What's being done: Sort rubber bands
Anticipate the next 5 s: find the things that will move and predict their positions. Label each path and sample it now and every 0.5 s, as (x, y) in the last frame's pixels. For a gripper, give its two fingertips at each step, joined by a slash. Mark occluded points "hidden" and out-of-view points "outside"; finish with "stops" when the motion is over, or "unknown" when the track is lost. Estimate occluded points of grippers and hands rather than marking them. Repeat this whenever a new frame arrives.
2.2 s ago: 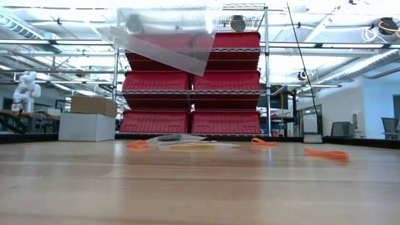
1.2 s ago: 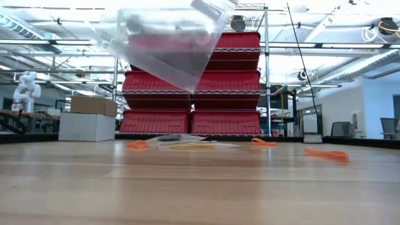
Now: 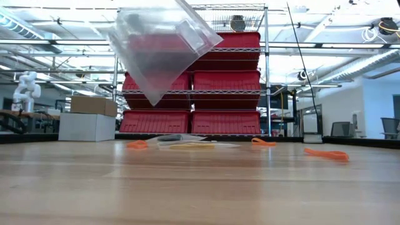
clear zip bag: (161, 43) (164, 41) (166, 39) (164, 39) (157, 40) (152, 41) (156, 41) (161, 40) (152, 43) (148, 52) (148, 61)
robot's left gripper: outside outside outside outside outside outside outside outside outside outside (154, 9)/(154, 9)
robot's right gripper: outside (207, 8)/(207, 9) (217, 1)/(218, 7) outside outside outside (175, 8)/(175, 8) outside (169, 7)/(169, 7) (161, 30)/(161, 30) (150, 44)/(153, 46)

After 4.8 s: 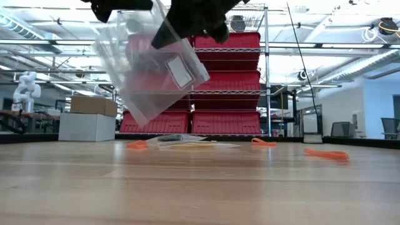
clear zip bag: (149, 63) (146, 59) (145, 55) (147, 60) (150, 65) (143, 65) (168, 75) (164, 77) stops
orange rubber band: (264, 142) (264, 142) (264, 142) (264, 142) (264, 142) (264, 142) (264, 142) (264, 142) (264, 142) (261, 140) (249, 121)
robot's left gripper: (153, 7)/(153, 7) (154, 9)/(154, 9) (156, 6)/(156, 6) (150, 6)/(150, 6) (147, 13)/(147, 13) (148, 14)/(148, 14) (149, 24)/(149, 24) (149, 28)/(149, 28) (149, 28)/(149, 28) (151, 30)/(151, 30) (150, 33)/(150, 33)
robot's right gripper: (156, 44)/(156, 44) (150, 33)/(160, 44) (131, 35)/(132, 36) (152, 41)/(152, 41) (155, 42)/(155, 42) (153, 44)/(161, 51) (177, 5)/(186, 22) (244, 68)/(249, 70) (258, 130)/(262, 128) (263, 151)/(266, 148) (238, 102)/(238, 102)

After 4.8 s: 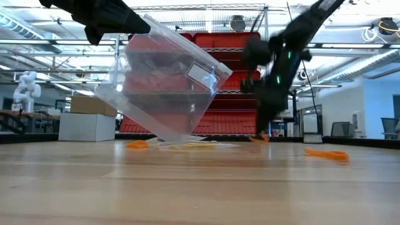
orange rubber band: (260, 138) (232, 96) (204, 55) (183, 23) (189, 31) (190, 34) (189, 39) (191, 27) (193, 32) (195, 36) (194, 40)
robot's left gripper: (150, 30)/(150, 30) (152, 35)/(152, 35) (153, 35)/(153, 35) (153, 36)/(153, 36) (153, 35)/(153, 35) (155, 30)/(155, 30) (156, 31)/(156, 31) (155, 32)/(155, 32) (157, 28)/(157, 28) (157, 25)/(157, 25) (159, 24)/(159, 24)
robot's right gripper: (256, 136)/(256, 136) (202, 32)/(202, 32) (180, 30)/(180, 30) (181, 14)/(181, 14) (183, 19)/(183, 19) (185, 28)/(185, 28) (184, 36)/(184, 36) (187, 17)/(187, 17) (193, 26)/(193, 26) (194, 30)/(194, 30) (186, 49)/(186, 49)

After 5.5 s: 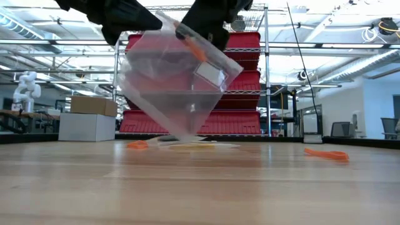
clear zip bag: (177, 75) (177, 76) (181, 67) (183, 59) (182, 56) (182, 59) (181, 63) (181, 66) stops
orange rubber band: (191, 43) (189, 40) (185, 31) (182, 25) (181, 26) (182, 50) (183, 75) (184, 95) (183, 96) stops
orange rubber band: (326, 154) (326, 154) (326, 154) (326, 154) (326, 154) (326, 154) (326, 154) (321, 147) (294, 112) (267, 77) (225, 41)
robot's left gripper: (162, 27)/(162, 27) (162, 26)/(162, 26) (163, 15)/(163, 15) (162, 11)/(162, 11) (163, 6)/(163, 6) (165, 13)/(165, 13) (163, 17)/(163, 17) stops
robot's right gripper: (178, 32)/(178, 34) (187, 1)/(187, 22) (217, 10)/(217, 27) (234, 39)/(235, 47) (222, 36)/(222, 37) (227, 18)/(227, 21) (299, 46)/(304, 57) (325, 135)/(342, 137) (326, 164)/(338, 164) (269, 83)/(269, 83) (217, 20)/(217, 21)

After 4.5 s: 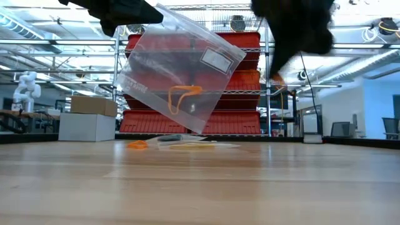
clear zip bag: (181, 68) (181, 69) (179, 69) (174, 71) (178, 71) (162, 62) (135, 58) (105, 56) stops
orange rubber band: (183, 97) (184, 98) (181, 100) (177, 101) (182, 101) (162, 92) (139, 86) (115, 80) (112, 81) stops
orange rubber band: (267, 77) (225, 41) (196, 25) (188, 36) (187, 82) (169, 82) (146, 75) (122, 71) (119, 72) (119, 73) (118, 76)
robot's left gripper: (163, 19)/(163, 19) (163, 19)/(163, 19) (166, 21)/(166, 21) (167, 20)/(167, 20) (166, 22)/(166, 22) (150, 18)/(150, 18) (110, 6)/(110, 6) (98, 12)/(98, 12) stops
robot's right gripper: (269, 83)/(269, 83) (217, 20)/(217, 21) (200, 32)/(200, 32) (192, 39)/(193, 41) outside (245, 8)/(243, 23) (178, 62)/(184, 75) (122, 123)/(143, 129) (126, 153)/(139, 151) (122, 81)/(122, 81) (131, 74)/(136, 77)

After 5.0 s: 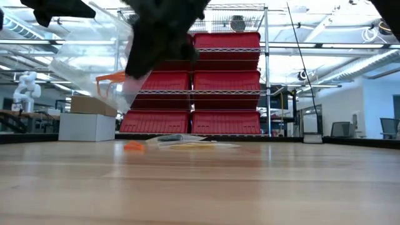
clear zip bag: (102, 58) (100, 67) (102, 70) (103, 73) (100, 70) (93, 63) (91, 58) (92, 59) (74, 54) (79, 59) (106, 72)
orange rubber band: (111, 84) (102, 90) (103, 94) (103, 99) (100, 96) (95, 88) (92, 84) (91, 83) (73, 74) (73, 83) (106, 104)
orange rubber band: (118, 76) (109, 83) (112, 86) (114, 89) (112, 87) (106, 82) (102, 80) (96, 81) (79, 74) (82, 83) (119, 99)
orange rubber band: (134, 146) (132, 146) hidden hidden hidden hidden (136, 33) (135, 38) (128, 41) (130, 31) (136, 14)
robot's left gripper: (97, 15)/(97, 15) (98, 17)/(98, 17) (98, 19)/(98, 19) (97, 22)/(97, 22) (97, 15)/(97, 15) (98, 11)/(98, 11) (106, 7)/(106, 7) (111, 10)/(111, 10) (109, 10)/(109, 10) (108, 14)/(108, 14) (107, 18)/(107, 18)
robot's right gripper: (131, 74)/(136, 77) (123, 143)/(141, 142) (127, 149)/(128, 149) (112, 2)/(112, 2) (139, 14)/(139, 14) (137, 21)/(137, 21) (131, 20)/(131, 20) (128, 30)/(128, 30) (117, 18)/(117, 18) (123, 16)/(123, 16) outside

